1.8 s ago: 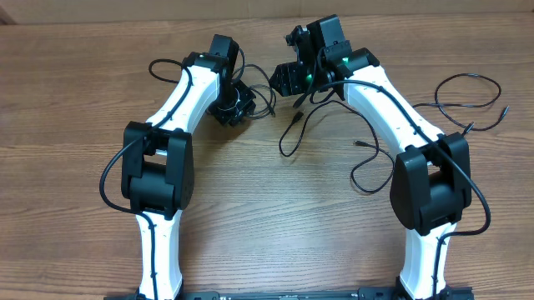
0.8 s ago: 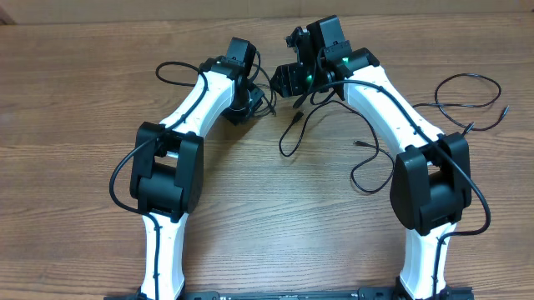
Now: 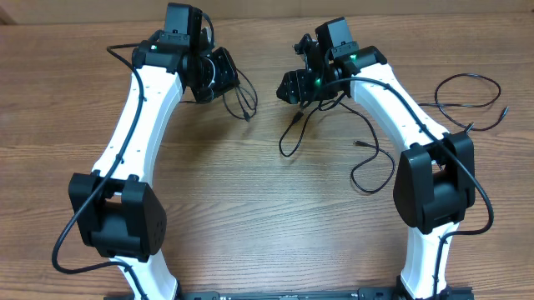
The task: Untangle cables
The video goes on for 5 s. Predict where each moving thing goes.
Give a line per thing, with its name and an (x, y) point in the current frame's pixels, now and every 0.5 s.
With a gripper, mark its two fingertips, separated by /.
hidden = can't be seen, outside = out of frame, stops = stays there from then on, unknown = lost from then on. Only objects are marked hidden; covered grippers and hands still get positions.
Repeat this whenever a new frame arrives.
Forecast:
thin black coiled cable: (239, 95) (257, 116) (243, 134) (238, 142) (238, 142) (242, 140) (250, 127) (257, 110) (258, 101) (236, 122) (228, 130)
robot's left gripper: (237, 82)/(237, 82) (260, 94)/(261, 94) (246, 99)/(252, 98) (216, 139)/(228, 135) (209, 151)/(228, 143) (220, 148)/(224, 146) (230, 119)/(230, 119) (247, 98)/(248, 98) (258, 88)/(258, 89) (208, 80)/(208, 80) (199, 84)/(199, 84)
robot's right gripper: (279, 95)/(301, 92) (273, 92)/(295, 89) (277, 101)/(300, 98) (278, 102)/(300, 100) (278, 102)/(300, 100) (278, 102)/(301, 100) (277, 103)/(301, 101) (268, 104)/(290, 103) (280, 103)/(296, 102) (327, 97)/(331, 97) (328, 92)/(347, 96)

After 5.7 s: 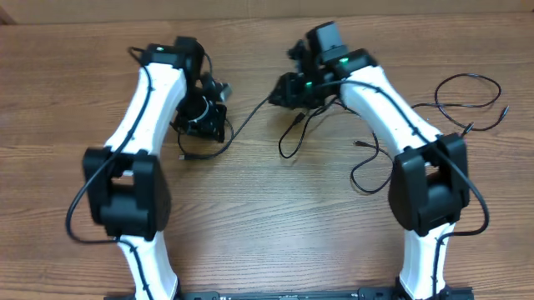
thin black coiled cable: (222, 135) (221, 136) (221, 137) (224, 138) (230, 135) (244, 116) (249, 103) (246, 97) (244, 95) (243, 92) (242, 90)
robot's left gripper: (212, 138)/(222, 140) (207, 145)/(218, 148) (208, 152)/(217, 155) (219, 158)/(227, 161) (225, 159)/(225, 159) (234, 136)/(234, 136) (226, 117)/(227, 117) (228, 99)/(228, 99) (230, 96)/(230, 96) (229, 84)/(229, 84) (224, 80)/(224, 80)
robot's right gripper: (271, 100)/(286, 102) (263, 108)/(280, 112) (261, 111)/(276, 115) (256, 115)/(272, 119) (256, 121)/(272, 124) (251, 129)/(263, 134) (256, 120)/(259, 124) (243, 118)/(240, 116) (239, 114)/(234, 108) (237, 105)/(233, 100) (249, 98)/(244, 94)

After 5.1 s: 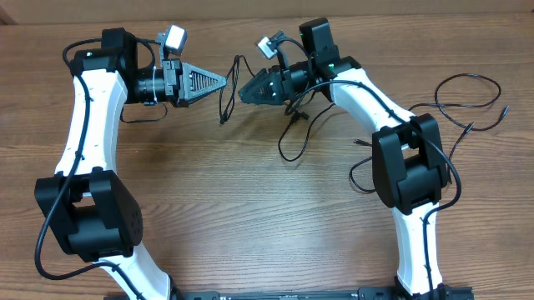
thin black coiled cable: (242, 90) (242, 90) (242, 90) (252, 89) (291, 99) (295, 108) (290, 114) stops
robot's left gripper: (224, 80)/(224, 80) (224, 79)/(224, 79) (225, 81)/(225, 81) (237, 116)/(237, 116) (223, 124)/(252, 136) (212, 120)/(243, 128) (222, 116)/(252, 124) (277, 122)/(300, 143) (285, 138)/(292, 146) (277, 137)/(287, 154) (291, 139)/(292, 141)
robot's right gripper: (244, 100)/(240, 95) (238, 99)/(232, 91) (230, 90)/(230, 90) (254, 69)/(254, 69) (256, 68)/(256, 68) (262, 85)/(275, 97) (302, 92)/(322, 104) (358, 97)/(388, 115) stops

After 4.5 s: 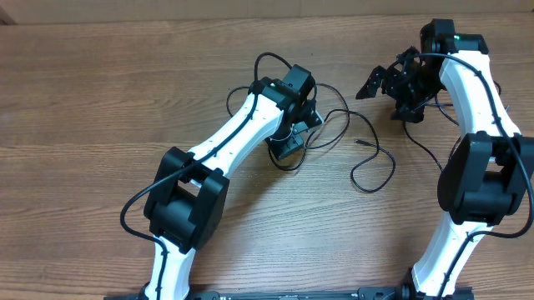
thin black coiled cable: (292, 113) (293, 112) (295, 111) (293, 112) (295, 104) (305, 70) (366, 40) (423, 64) (426, 100) (428, 112) (428, 112)
robot's left gripper: (277, 137)/(287, 154) (291, 139)/(292, 141) (283, 106)/(292, 115) (260, 103)/(279, 115) (215, 104)/(241, 109) (175, 107)/(212, 100) stops
robot's right gripper: (358, 98)/(389, 116) (359, 98)/(389, 116) (359, 98)/(389, 116) (347, 118)/(364, 131) (328, 122)/(328, 122) (307, 16)/(307, 16) outside (466, 41)/(467, 42) (491, 70)/(509, 84) (408, 70)/(430, 82) (313, 119)/(329, 125)

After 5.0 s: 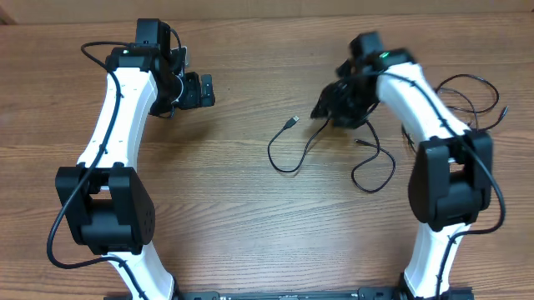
thicker black USB cable: (335, 151) (347, 157) (354, 162) (358, 168) (379, 156) (401, 143) (416, 139) (421, 143) (420, 149) stops
robot's right gripper: (313, 119)/(329, 125) (344, 136)/(359, 139) (352, 160)/(390, 166) (342, 170)/(372, 180) (360, 150)/(360, 150) (434, 116)/(434, 116) (479, 110)/(490, 117) (465, 99)/(503, 126) stops

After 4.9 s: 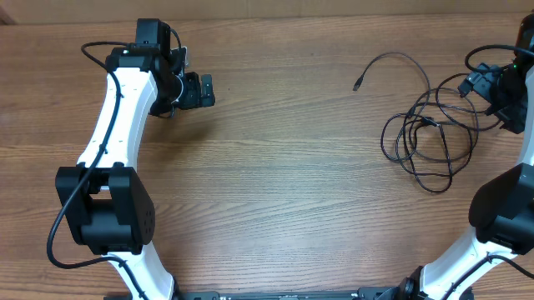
robot's right gripper: (464, 97)/(502, 125) (464, 97)/(502, 125) (464, 97)/(502, 125) (464, 97)/(502, 125) (503, 74)/outside (456, 72)/(508, 100) (443, 85)/(494, 111) (425, 133)/(473, 156) (417, 133)/(463, 154) (383, 128)/(421, 139) (380, 156)/(416, 160)

